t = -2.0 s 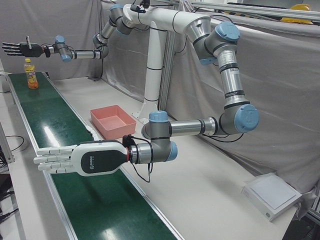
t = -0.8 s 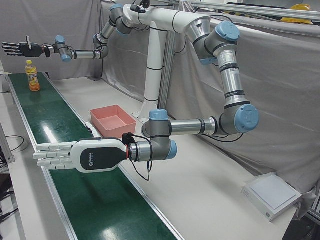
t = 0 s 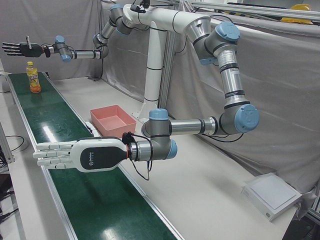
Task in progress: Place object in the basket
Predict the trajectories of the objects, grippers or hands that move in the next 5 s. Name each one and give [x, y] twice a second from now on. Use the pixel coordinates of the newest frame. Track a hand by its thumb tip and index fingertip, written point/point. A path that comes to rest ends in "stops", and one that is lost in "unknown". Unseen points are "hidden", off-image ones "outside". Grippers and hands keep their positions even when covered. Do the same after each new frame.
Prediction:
orange drink bottle with yellow cap: [34, 78] [34, 79] [35, 80] [35, 81] [36, 82] [37, 83] [38, 84] [38, 85] [39, 86] [39, 88] [40, 89]
right robot hand: [87, 123]/[37, 146] [87, 123]/[37, 146] [87, 123]/[37, 146] [87, 122]/[37, 145] [87, 121]/[37, 144] [91, 120]/[37, 145] [94, 119]/[38, 146] [94, 121]/[38, 148] [94, 123]/[39, 150] [94, 125]/[39, 153] [94, 121]/[37, 146]

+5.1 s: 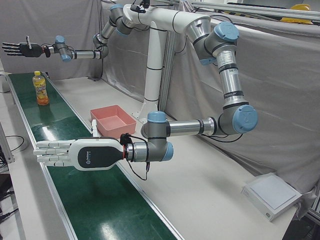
orange drink bottle with yellow cap: [41, 89] [41, 90] [42, 91] [43, 93] [44, 94] [45, 95] [46, 96] [47, 98] [48, 99] [49, 101] [50, 103]
right robot hand: [94, 121]/[37, 144] [95, 123]/[38, 148] [95, 125]/[39, 152] [95, 126]/[40, 154] [95, 126]/[40, 153] [95, 126]/[40, 153] [96, 125]/[40, 152] [96, 125]/[40, 152] [96, 125]/[40, 151] [96, 124]/[40, 151] [95, 123]/[39, 148]

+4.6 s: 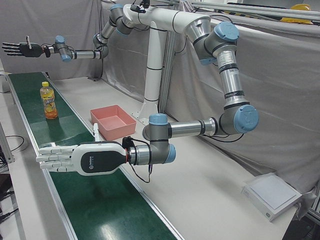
orange drink bottle with yellow cap: [49, 101] [50, 103] [51, 104] [52, 106] [53, 108] [54, 110] [56, 111] [57, 113] [58, 115] [59, 118] [61, 120]
right robot hand: [95, 124]/[39, 151] [95, 122]/[39, 148] [94, 121]/[39, 145] [92, 118]/[37, 140] [86, 112]/[34, 130] [80, 106]/[30, 120] [78, 105]/[31, 120] [78, 107]/[32, 121] [78, 107]/[32, 120] [78, 107]/[31, 119] [80, 108]/[36, 121]

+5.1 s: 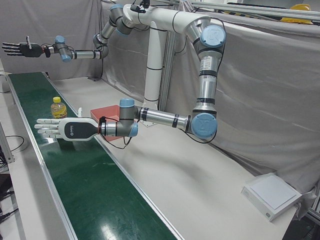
orange drink bottle with yellow cap: [61, 120] [63, 117] [65, 113] [72, 105] [79, 97] [90, 94] [99, 98] [99, 104] [99, 111] stops
right robot hand: [81, 108]/[37, 121] [74, 100]/[42, 109] [66, 93]/[47, 97] [73, 86]/[54, 88] [79, 78]/[61, 80] [91, 76]/[75, 78] [104, 79]/[86, 82] [111, 80]/[88, 85] [118, 81]/[89, 89] [116, 79]/[86, 86] [115, 78]/[85, 85]

